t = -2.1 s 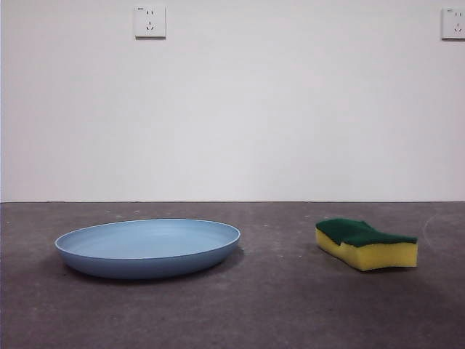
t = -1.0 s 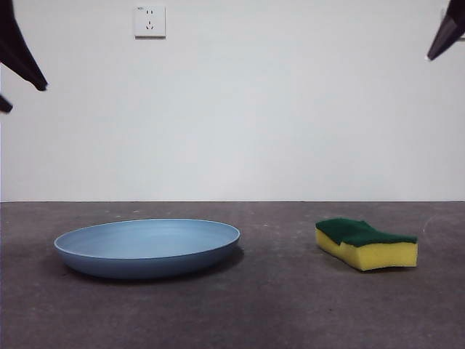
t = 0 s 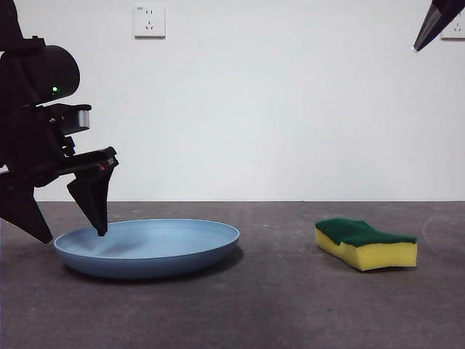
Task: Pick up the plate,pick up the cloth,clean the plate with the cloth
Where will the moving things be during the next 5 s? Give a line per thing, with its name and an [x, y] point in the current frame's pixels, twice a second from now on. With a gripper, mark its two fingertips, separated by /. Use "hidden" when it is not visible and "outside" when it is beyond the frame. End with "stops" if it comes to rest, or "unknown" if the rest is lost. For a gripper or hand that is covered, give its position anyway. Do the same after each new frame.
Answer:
blue plate: [147, 248] [148, 247] [156, 206] [148, 172] [144, 167] [148, 166] [182, 159] [243, 144] [262, 129] [251, 155] [236, 175]
green and yellow sponge: [365, 245] [365, 245] [365, 245] [365, 245] [365, 245] [352, 229] [305, 154] [258, 118] [229, 120] [305, 148] [212, 148]
left gripper: [49, 241]/[102, 234] [71, 248]/[84, 247] [87, 185]/[97, 185] [81, 145]/[90, 146] [78, 140]/[86, 141] [81, 139]/[90, 141] [111, 134]/[119, 135] [157, 125]/[166, 126] [172, 109]/[181, 109] [163, 126]/[171, 128] [156, 138]/[166, 140]
right gripper: [416, 50]/[464, 76] [414, 51]/[464, 76] [353, 90]/[418, 113] [332, 203]/[394, 208] [332, 238]/[380, 234] [342, 226]/[355, 223] [303, 146]/[314, 146] [253, 112]/[266, 113] [223, 117]/[238, 118] [294, 148]/[307, 146] [195, 149]/[210, 147]

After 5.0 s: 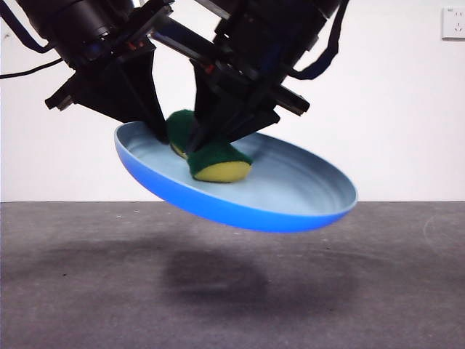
blue plate: [235, 176] [228, 167] [224, 170] [224, 163] [193, 178] [161, 212] [157, 245] stops
green and yellow sponge: [208, 148] [272, 190] [234, 152] [218, 153] [285, 132] [328, 37] [356, 13] [351, 84] [346, 205] [350, 244] [357, 244]
left gripper: [156, 138]/[166, 140] [144, 134]/[152, 135] [137, 139]/[145, 140] [138, 135]/[147, 137] [115, 145]/[124, 147] [93, 183]/[101, 186] [92, 203]/[116, 206] [81, 132]/[135, 130] [56, 53]/[116, 42] [53, 66]/[113, 52] [46, 75]/[102, 65]
right gripper: [191, 149]/[206, 147] [266, 194]/[279, 188] [232, 155]/[244, 151] [205, 157]/[219, 152] [277, 135]/[291, 129] [301, 62]/[315, 56] outside [344, 79]/[357, 75] [340, 201]/[354, 199] [336, 243]/[362, 239] [310, 232]/[382, 227]

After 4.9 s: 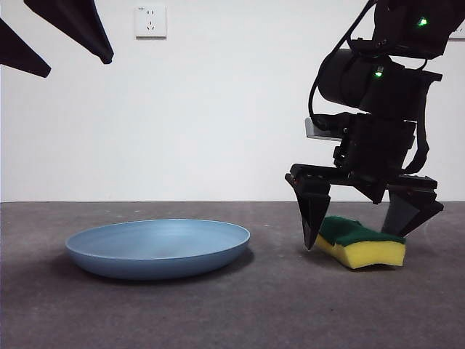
left gripper: [48, 73]/[108, 61] [38, 80]/[81, 79] [52, 105]/[61, 103] [53, 111]/[56, 109] [25, 111]/[29, 108] outside outside outside outside outside outside
right gripper: [309, 248]/[385, 241] [313, 170]/[369, 175] [354, 99]/[366, 102] [394, 83]/[397, 87] [402, 83]/[405, 87] [402, 83]/[405, 87] [405, 84]/[408, 88] [412, 86]/[415, 90] outside outside outside

